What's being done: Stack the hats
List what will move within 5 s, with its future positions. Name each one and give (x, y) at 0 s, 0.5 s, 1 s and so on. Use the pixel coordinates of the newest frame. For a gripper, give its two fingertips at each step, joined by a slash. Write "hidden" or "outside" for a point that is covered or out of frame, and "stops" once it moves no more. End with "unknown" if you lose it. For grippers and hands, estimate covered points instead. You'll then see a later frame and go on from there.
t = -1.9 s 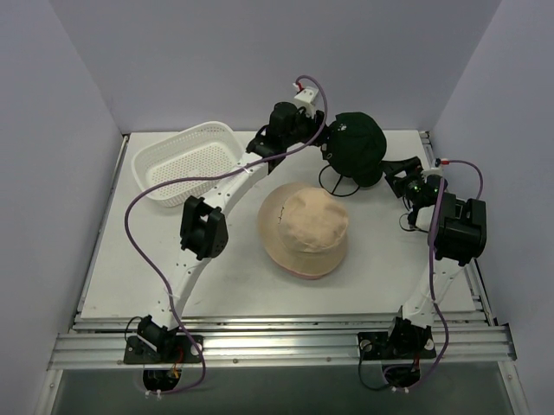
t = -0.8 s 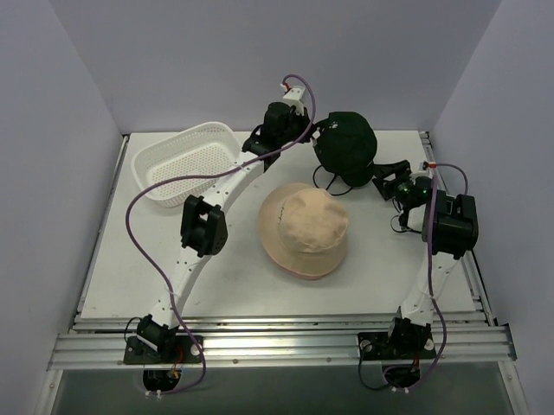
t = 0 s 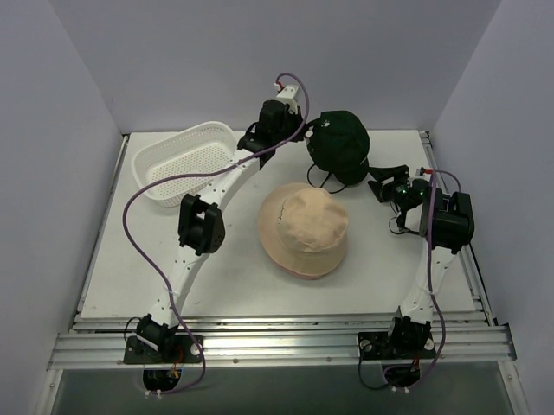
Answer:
dark green baseball cap: (339, 146) (338, 146) (336, 145) (333, 143) stops
robot's left gripper: (307, 127)/(307, 127) (305, 128)/(305, 128) (305, 132)/(305, 132) (301, 133)/(301, 133) (296, 117)/(296, 117) (295, 115)/(295, 115) (296, 125)/(296, 125) (293, 129)/(301, 131) (288, 126)/(301, 129) (293, 119)/(306, 122) (294, 124)/(306, 127)
robot's right gripper: (368, 170)/(369, 180) (367, 163)/(367, 173) (365, 162)/(365, 166) (367, 161)/(367, 162) (370, 152)/(370, 152) (377, 138)/(377, 138) (372, 152)/(372, 152) (369, 146)/(369, 150) (369, 137)/(370, 140) stops

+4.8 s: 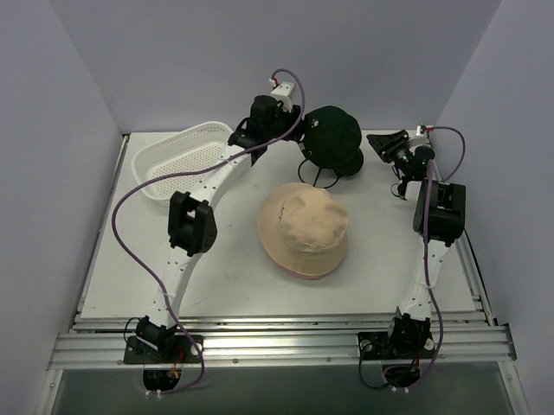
beige bucket hat: (304, 229) (304, 229) (304, 229) (304, 229) (304, 229) (304, 229) (304, 229) (304, 229) (308, 231) (331, 230) (353, 229)
pink hat: (304, 233) (304, 233) (304, 233) (304, 233) (304, 233) (304, 233) (304, 233) (304, 233) (308, 235) (331, 234) (353, 233)
robot's left gripper: (293, 125)/(306, 128) (294, 124)/(306, 127) (293, 123)/(305, 126) (294, 122)/(306, 124) (285, 120)/(307, 123) (265, 110)/(292, 113) (173, 140)/(206, 135) (167, 187)/(196, 182) (168, 188)/(197, 183) (177, 188)/(207, 184) (190, 189)/(219, 186)
robot's right gripper: (368, 136)/(369, 139) (369, 136)/(370, 139) (369, 136)/(371, 139) (368, 139)/(371, 143) (386, 132)/(393, 138) (352, 137)/(361, 139) (243, 205)/(251, 202) (232, 228)/(237, 226) (235, 208)/(239, 208) (281, 225)/(283, 225) (321, 212)/(323, 213)

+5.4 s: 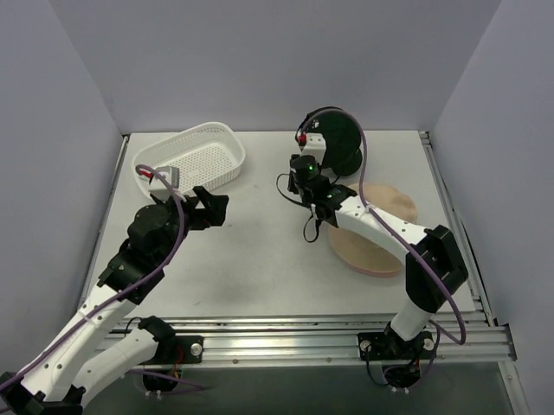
dark green baseball cap: (331, 140) (331, 140) (331, 140) (330, 140) (322, 142) (301, 150) (278, 169) (270, 185) (270, 188) stops
black wire hat stand: (324, 156) (324, 156) (324, 156) (323, 156) (317, 158) (297, 166) (275, 186) (266, 203) stops
robot's left gripper: (199, 196)/(227, 194) (208, 201)/(237, 202) (212, 202)/(241, 203) (217, 185)/(247, 185) (209, 170)/(238, 167) (212, 165)/(241, 163) (213, 171)/(241, 169) (214, 185)/(240, 185) (214, 187)/(239, 186) (205, 185)/(231, 183) (204, 174)/(231, 173)
robot's right gripper: (296, 174)/(300, 174) (315, 125)/(327, 126) (336, 96)/(354, 102) (335, 106)/(353, 111) (321, 111)/(337, 114) (291, 121)/(307, 123) (271, 142)/(287, 142) (261, 160)/(277, 159) (261, 160)/(277, 160) (270, 157)/(288, 157) (287, 169)/(299, 168)

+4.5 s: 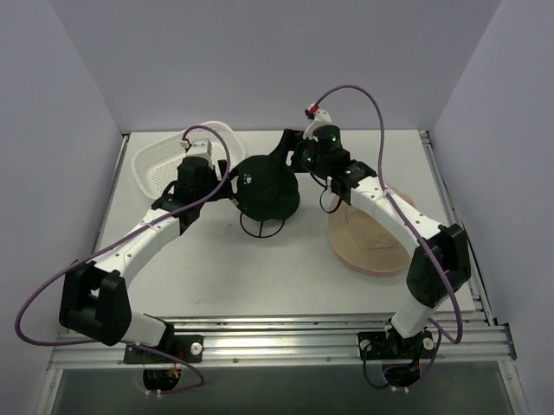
robot's left gripper: (204, 185)/(230, 182) (205, 175)/(232, 173) (215, 180)/(237, 180) (215, 180)/(237, 180) (215, 180)/(236, 179) (215, 179)/(235, 179) (215, 180)/(236, 179) (216, 180)/(236, 179) (219, 180)/(239, 180) (222, 180)/(241, 180) (215, 175)/(234, 173)
robot's right gripper: (272, 156)/(290, 157) (286, 170)/(298, 170) (276, 181)/(281, 181) (276, 168)/(276, 168) (273, 168)/(277, 168) (270, 176)/(275, 175) (274, 171)/(274, 171) (275, 179)/(283, 179) (279, 174)/(285, 174) (280, 172)/(285, 172) (284, 167)/(287, 167)

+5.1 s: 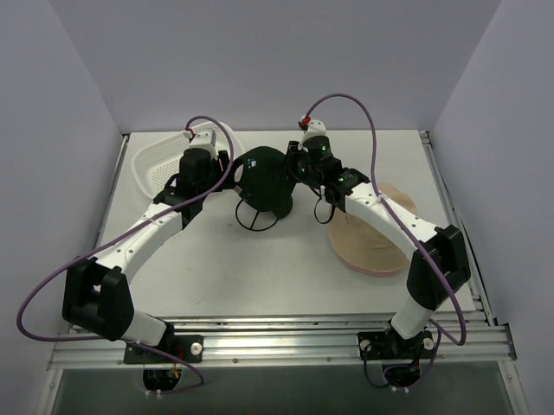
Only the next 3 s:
robot's left gripper: (213, 174)/(233, 172) (213, 171)/(233, 170) (213, 166)/(237, 165) (219, 174)/(238, 173) (219, 175)/(235, 173) (206, 171)/(233, 168) (217, 170)/(246, 171)
robot's right gripper: (283, 166)/(286, 166) (283, 165)/(289, 164) (280, 165)/(288, 164) (277, 167)/(286, 166) (276, 167)/(286, 166) (277, 167)/(288, 167) (291, 165)/(321, 164)

